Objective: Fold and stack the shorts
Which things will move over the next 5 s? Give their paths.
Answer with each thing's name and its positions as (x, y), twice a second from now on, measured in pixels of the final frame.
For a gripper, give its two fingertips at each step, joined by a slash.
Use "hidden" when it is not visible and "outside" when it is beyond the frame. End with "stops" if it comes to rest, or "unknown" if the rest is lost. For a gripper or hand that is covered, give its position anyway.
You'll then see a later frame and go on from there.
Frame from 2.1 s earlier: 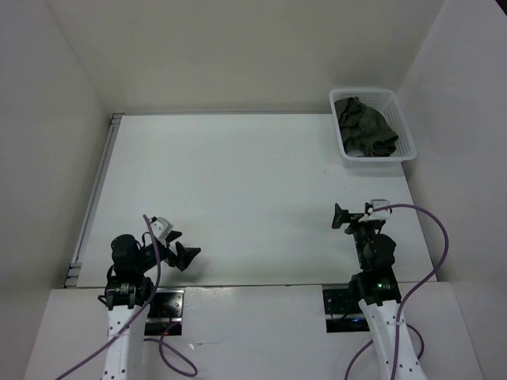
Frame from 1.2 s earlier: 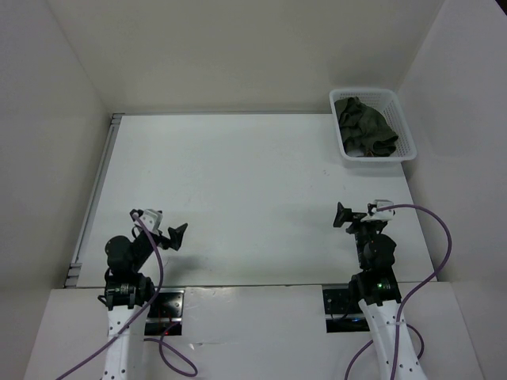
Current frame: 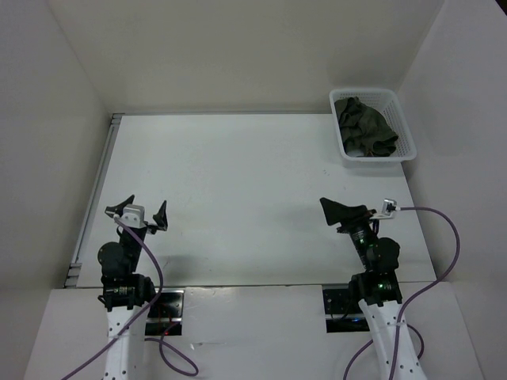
dark green shorts: (364, 128) (364, 128) (364, 128) (364, 128) (364, 128) (362, 128) (360, 127) (357, 107) (341, 88) (261, 90) (226, 160)
white plastic basket: (372, 127) (372, 127) (372, 127) (372, 127) (372, 127) (371, 127) (371, 127) (360, 128) stops
robot's left gripper: (135, 194)/(164, 200) (127, 197)/(157, 199) (122, 173)/(154, 176) (155, 151)/(179, 154) (185, 160)/(206, 165) (183, 161)/(205, 166) (183, 161)/(205, 166) (183, 157)/(205, 163) (183, 155)/(206, 161) (164, 144)/(190, 149) (155, 149)/(181, 153)
robot's right gripper: (322, 198)/(332, 201) (331, 191)/(336, 198) (326, 102)/(348, 116) (348, 79)/(373, 87) (371, 117)/(389, 128) (356, 121)/(371, 131) (361, 130)/(361, 130) (355, 97)/(355, 97) (351, 74)/(351, 74) (273, 63)/(284, 64) (287, 131)/(302, 135)

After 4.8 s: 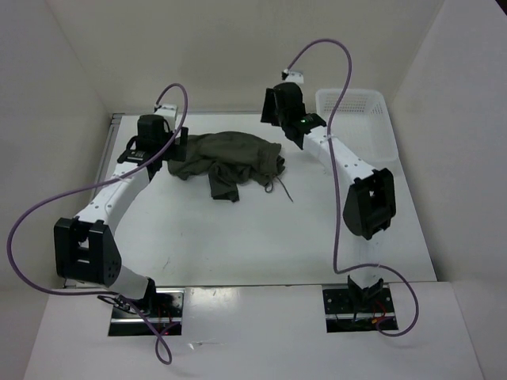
dark green shorts: (226, 160) (226, 160) (226, 160) (226, 160) (226, 160) (241, 162) (254, 174) (252, 186) stops
robot's left gripper: (155, 145)/(182, 149) (163, 165)/(187, 170) (201, 186)/(222, 198) (212, 192)/(231, 205) (226, 191)/(232, 195) (190, 179)/(190, 179) (182, 190)/(182, 190) (181, 203)/(182, 203) (163, 200)/(182, 203) (166, 211)/(185, 214) (176, 205)/(181, 206)
robot's right gripper: (266, 111)/(282, 113) (300, 133)/(313, 138) (313, 136)/(326, 141) (269, 161)/(286, 161) (267, 165)/(273, 165) (282, 145)/(282, 145) (282, 138)/(302, 142) (273, 177)/(294, 178) (271, 188)/(290, 188) (281, 180)/(283, 180) (280, 181)/(289, 180)

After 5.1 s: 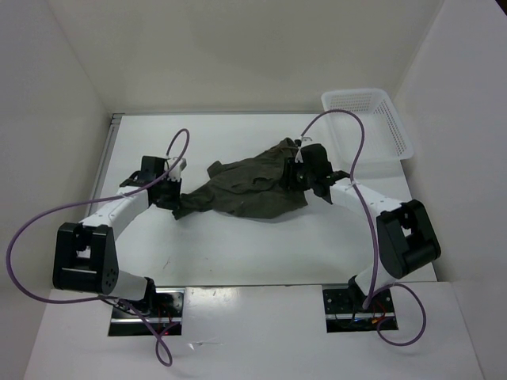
dark green shorts: (250, 185) (252, 154) (249, 152) (245, 176) (246, 187) (246, 187) (246, 187) (242, 179) (235, 133) (227, 148) (238, 191)
robot's left gripper: (179, 205)/(180, 206) (176, 185)/(176, 185) (142, 90)/(142, 90) (160, 221)/(180, 226) (160, 198)/(178, 200) (168, 189)/(181, 189) (181, 193)/(181, 193) (179, 184)/(179, 184) (144, 118)/(144, 118) (135, 145)/(135, 145) (152, 221)/(152, 221)
robot's right gripper: (280, 182)/(290, 182) (287, 173)/(287, 173) (306, 71)/(306, 71) (283, 192)/(300, 191) (291, 200)/(303, 203) (295, 203)/(302, 206) (288, 212)/(301, 216) (292, 213)/(292, 213) (291, 95)/(291, 95) (299, 146)/(299, 146) (293, 202)/(293, 202)

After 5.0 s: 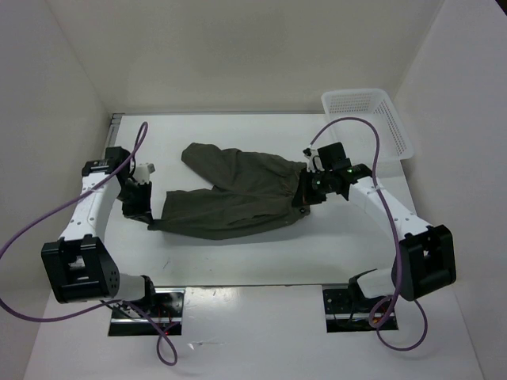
dark green shorts: (238, 193) (237, 201) (237, 206) (235, 199) (232, 172) (231, 166) (231, 166) (231, 166) (243, 159) (258, 159) (263, 164)
robot's left gripper: (153, 222)/(153, 222) (147, 219)/(162, 218) (168, 188)/(184, 190) (177, 186)/(181, 187) (168, 155)/(180, 157) (157, 204)/(171, 205) (164, 215)/(176, 216) (171, 217)/(171, 217) (138, 158)/(138, 158) (152, 211)/(152, 211) (182, 147)/(194, 148)
robot's right gripper: (293, 204)/(293, 204) (290, 204)/(307, 202) (278, 222)/(278, 222) (280, 222)/(280, 222) (273, 179)/(282, 179) (287, 173)/(304, 175) (282, 183)/(297, 185) (288, 191)/(289, 191) (291, 155)/(291, 155) (303, 196)/(303, 196) (302, 196)/(302, 196)

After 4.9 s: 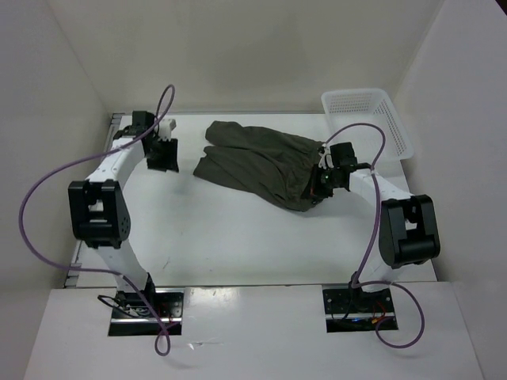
dark green shorts: (263, 164) (263, 164) (264, 165) (264, 166) (257, 171) (251, 184) (247, 202) (246, 208) (244, 204) (241, 199) (239, 200)
robot's left gripper: (168, 170)/(179, 171) (207, 151)/(219, 154) (204, 150)/(216, 153) (214, 158)/(214, 158) (175, 152)/(175, 152) (167, 227)/(167, 227) (156, 237)/(168, 239) (177, 189)/(191, 192) (189, 180)/(199, 183) (175, 191)/(188, 193) (174, 128)/(192, 131)
robot's right gripper: (302, 196)/(302, 196) (303, 196)/(303, 196) (305, 196)/(305, 196) (306, 196)/(306, 196) (312, 185)/(312, 185) (311, 216)/(311, 216) (312, 231)/(322, 234) (286, 232)/(286, 232) (291, 244)/(291, 244) (285, 224)/(289, 224) (280, 127)/(294, 131)

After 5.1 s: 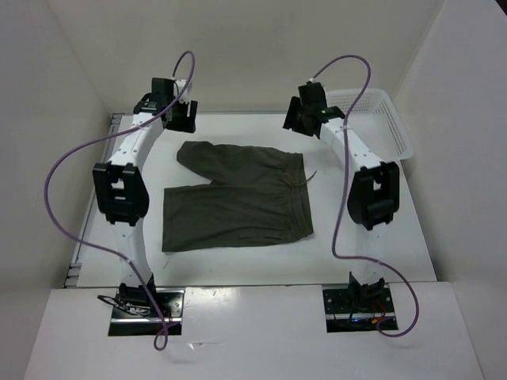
dark green shorts: (239, 200) (238, 201) (233, 204) (228, 207) (228, 215) (226, 216) (221, 228) (220, 231) (219, 232) (219, 232) (223, 212)
robot's left gripper: (177, 127)/(195, 130) (183, 138)/(203, 141) (200, 154)/(200, 154) (193, 143)/(193, 143) (199, 178)/(199, 178) (192, 171)/(192, 171) (182, 209)/(188, 212) (164, 204)/(182, 208) (168, 207)/(184, 209) (178, 217)/(178, 217) (163, 144)/(163, 144)
robot's right gripper: (284, 127)/(297, 131) (287, 152)/(302, 156) (295, 165)/(296, 166) (298, 158)/(298, 158) (277, 165)/(292, 169) (281, 167)/(281, 167) (275, 192)/(275, 192) (278, 216)/(278, 216) (279, 216)/(279, 216) (279, 216)/(279, 216) (289, 147)/(289, 147)

